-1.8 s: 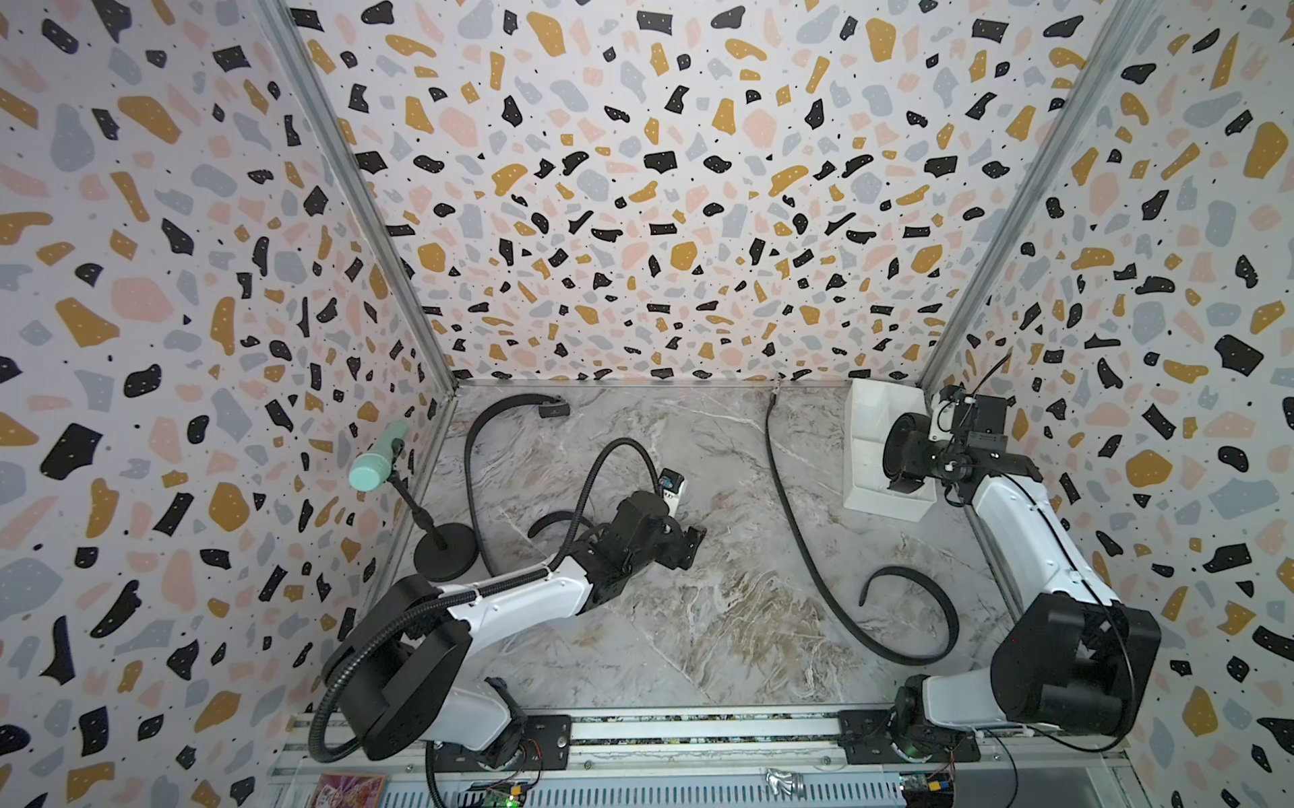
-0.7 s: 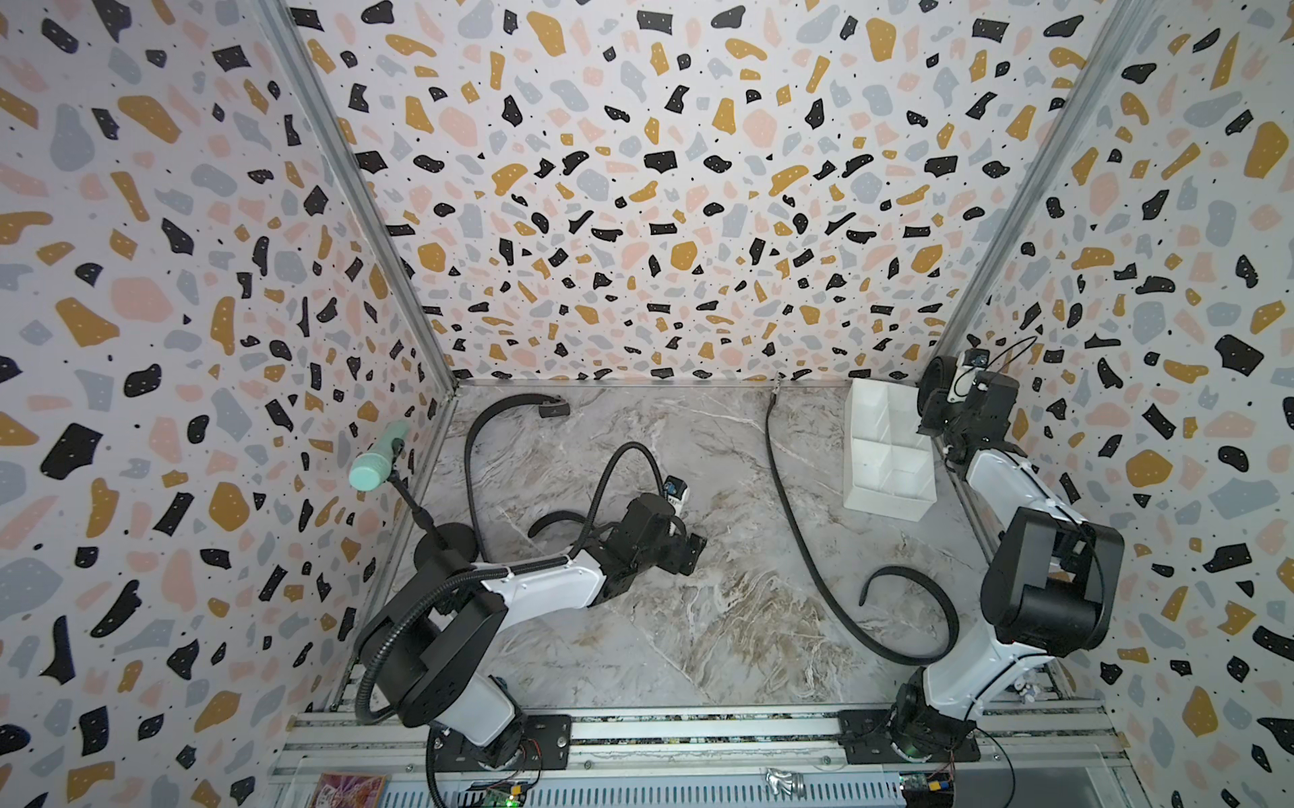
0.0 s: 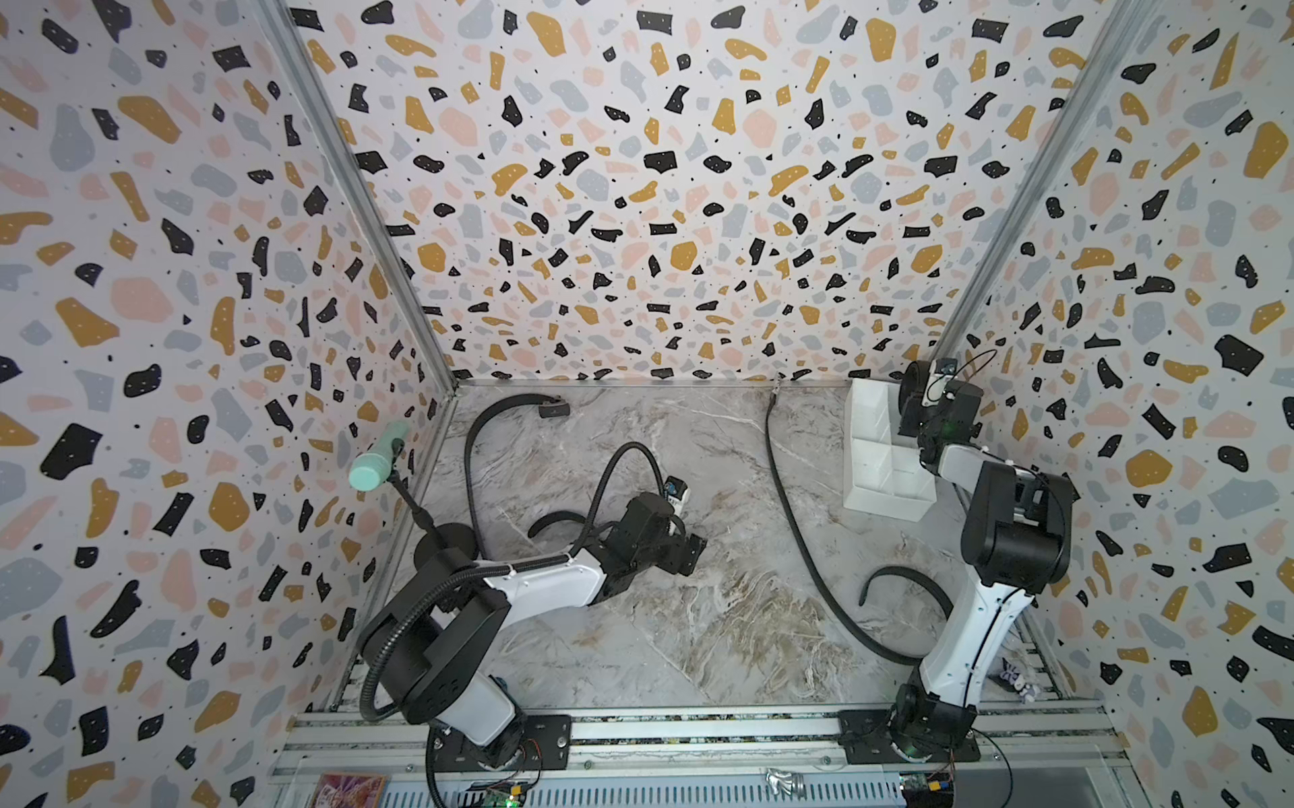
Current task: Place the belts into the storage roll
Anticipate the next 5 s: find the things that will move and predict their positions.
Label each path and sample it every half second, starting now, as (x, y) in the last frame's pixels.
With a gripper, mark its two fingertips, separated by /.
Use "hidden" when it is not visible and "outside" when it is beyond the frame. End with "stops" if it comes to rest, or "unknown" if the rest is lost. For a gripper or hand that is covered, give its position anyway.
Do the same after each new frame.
black belt with buckle: (520, 501) (520, 501) (520, 501) (520, 501) (520, 501) (522, 501) (528, 501) (588, 513) (588, 513) (598, 518) (616, 530)
left gripper: (706, 539)/(689, 574) (708, 541)/(692, 576) (708, 539)/(693, 574) (710, 533)/(693, 570) (696, 523)/(683, 560) (654, 537)/(638, 560) (637, 543)/(619, 560) (732, 572)/(718, 586) (634, 533)/(621, 550) (573, 512)/(558, 529) (558, 504)/(543, 520)
right gripper: (914, 388)/(908, 416) (910, 396)/(904, 424) (906, 402)/(902, 430) (900, 408)/(896, 436) (857, 414)/(853, 444) (810, 451)/(812, 481) (772, 479)/(778, 511) (756, 491)/(766, 519) (709, 517)/(719, 542) (705, 538)/(715, 561) (725, 558)/(737, 581)

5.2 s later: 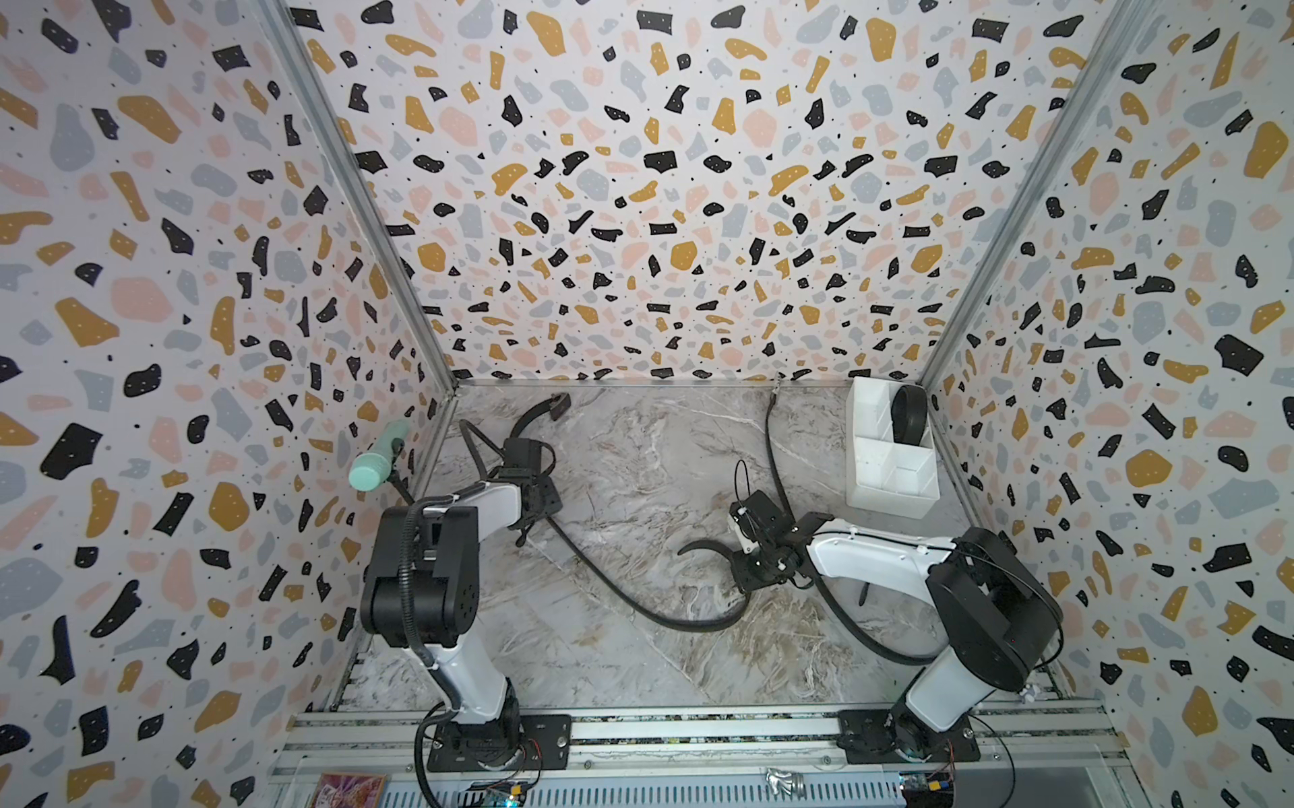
black belt with buckle: (623, 535) (632, 543) (638, 553) (641, 560) (641, 560) (642, 556) (646, 544) (652, 523) (657, 502) (662, 487) (666, 499)
left gripper: (558, 501)/(544, 517) (613, 496)/(596, 510) (652, 512)/(635, 528) (646, 538)/(628, 552) (640, 563)/(627, 587) (645, 570)/(629, 596) (646, 560)/(627, 585) (637, 537)/(618, 560) (627, 520)/(609, 541) (620, 506)/(604, 524) (626, 501)/(610, 518)
right gripper: (732, 566)/(744, 590) (715, 581)/(729, 603) (663, 593)/(679, 615) (663, 572)/(680, 594) (633, 491)/(642, 515) (626, 476)/(635, 500) (642, 487)/(652, 511) (663, 478)/(672, 503) (670, 447)/(676, 473) (677, 429)/(681, 455) (683, 464)/(688, 490)

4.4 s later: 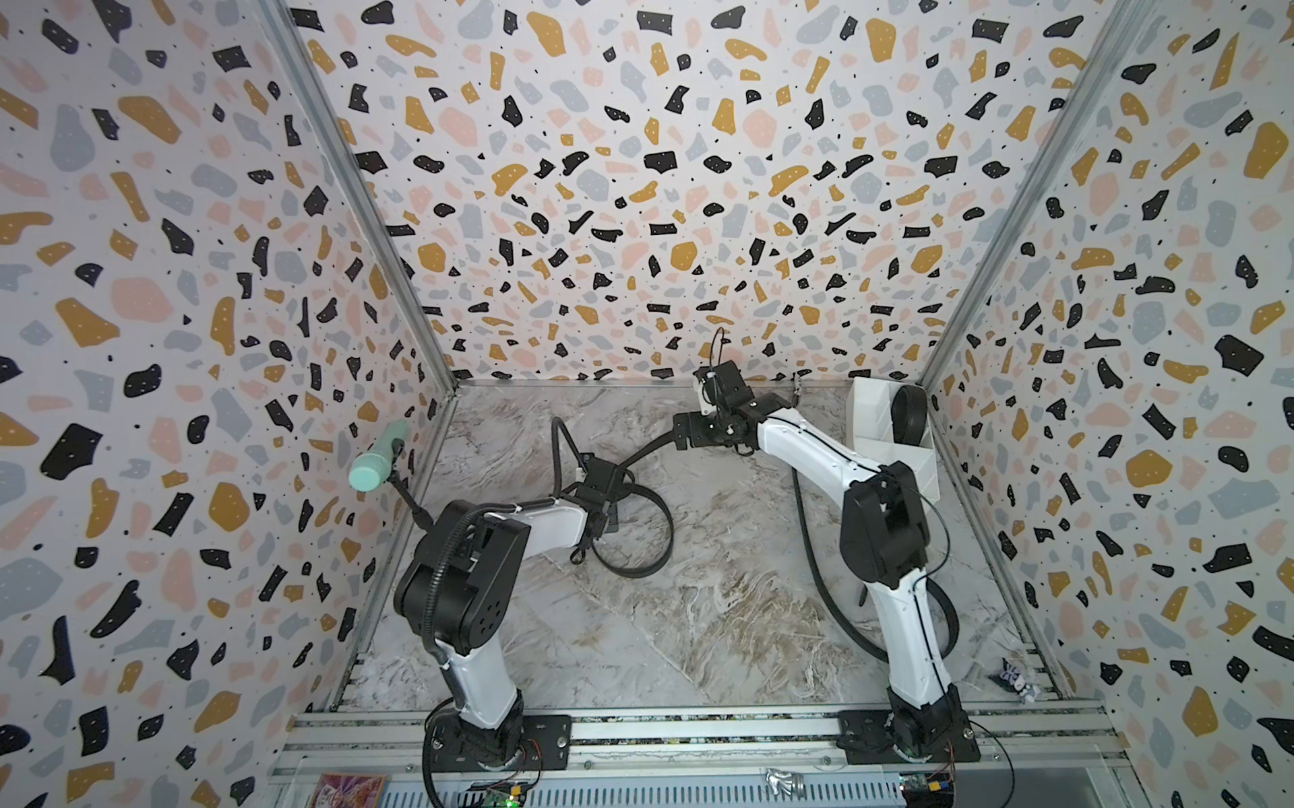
black belt with buckle: (661, 485) (665, 497) (669, 509) (673, 521) (688, 510) (695, 503) (682, 511) (674, 517) (682, 517) (696, 527) (691, 529)
left gripper: (619, 507)/(602, 525) (625, 502)/(609, 519) (631, 496)/(615, 513) (637, 491)/(621, 507) (639, 487)/(622, 503) (641, 482)/(623, 498) (643, 483)/(625, 499) (654, 492)/(636, 509) (689, 518)/(674, 543) (708, 515)/(693, 537) (712, 495)/(696, 516)
right gripper: (675, 422)/(679, 448) (682, 457)/(687, 483) (689, 492)/(694, 518) (696, 527)/(702, 553) (716, 484)/(721, 511) (732, 484)/(737, 509) (719, 522)/(727, 545) (706, 521)/(714, 543) (713, 506)/(719, 528) (719, 524)/(729, 548) (710, 541)/(721, 563)

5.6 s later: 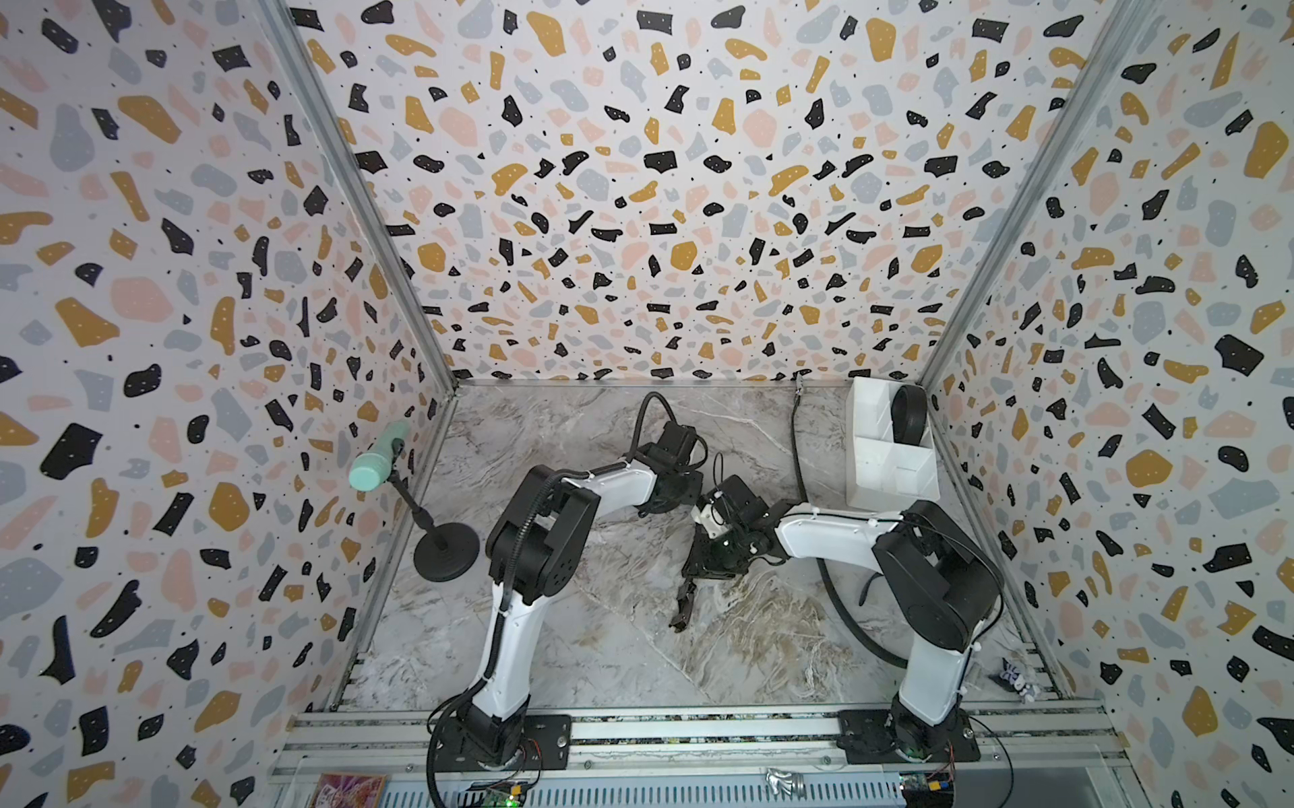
left gripper: (700, 487)/(683, 507) (704, 514)/(690, 533) (706, 538)/(694, 557) (698, 554)/(685, 575) (689, 566)/(675, 588) (679, 560)/(665, 582) (645, 555)/(631, 576) (639, 549)/(623, 566) (659, 485)/(645, 501) (677, 507)/(661, 525) (682, 518)/(667, 538)
right gripper: (687, 558)/(698, 578) (704, 496)/(708, 518) (716, 450)/(715, 473) (704, 467)/(712, 485) (700, 483)/(712, 499) (728, 487)/(742, 501) (744, 485)/(758, 499) (748, 491)/(762, 505) (740, 531)/(754, 545) (720, 543)/(734, 558) (707, 520)/(722, 535)

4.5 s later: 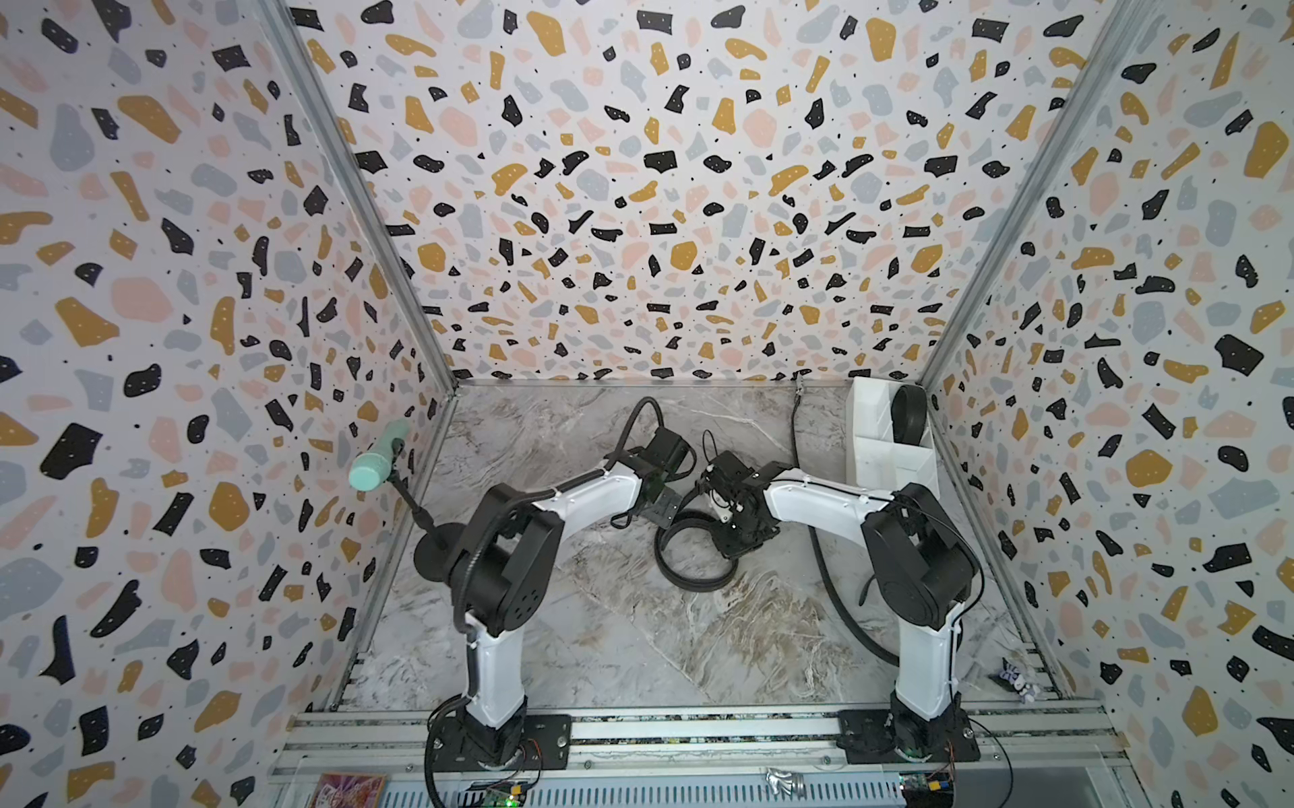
left gripper: (677, 507)/(661, 525) (682, 518)/(667, 538) (687, 529)/(672, 550) (688, 533)/(674, 554) (678, 528)/(665, 548) (671, 530)/(658, 552) (679, 539)/(665, 563) (682, 541)/(670, 566) (687, 541)/(674, 566) stops
right gripper: (720, 543)/(734, 558) (707, 520)/(722, 535) (693, 497)/(709, 512) (685, 484)/(702, 501) (694, 495)/(710, 511) (700, 503)/(718, 519) (688, 499)/(708, 515) (682, 502)/(702, 519) (687, 500)/(706, 516) (693, 501)/(712, 517) (698, 505)/(719, 521)

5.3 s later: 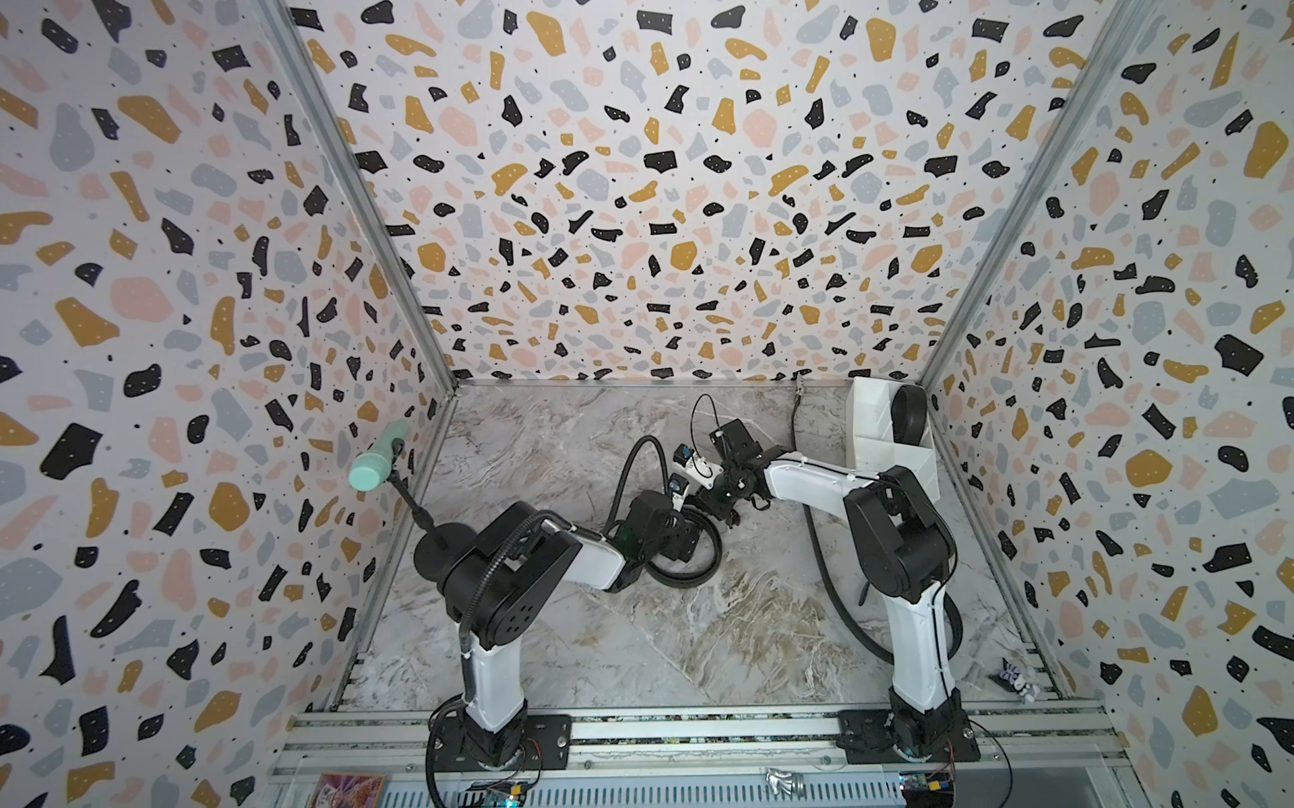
left gripper: (698, 535)/(681, 560) (688, 531)/(672, 555) (679, 527)/(663, 550) (669, 523)/(653, 545) (673, 513)/(659, 535) (675, 511)/(661, 533) (677, 509)/(663, 531) (674, 515)/(658, 538) (670, 522)/(652, 544) (681, 523)/(662, 544) (690, 522)/(672, 543)
right gripper: (702, 507)/(724, 523) (702, 514)/(724, 530) (702, 520)/(724, 537) (702, 527)/(724, 543) (698, 541)/(720, 558) (704, 553)/(728, 572) (702, 560)/(726, 580) (699, 549)/(721, 567) (696, 539)/(717, 554) (705, 528)/(722, 543) (704, 525)/(716, 545)

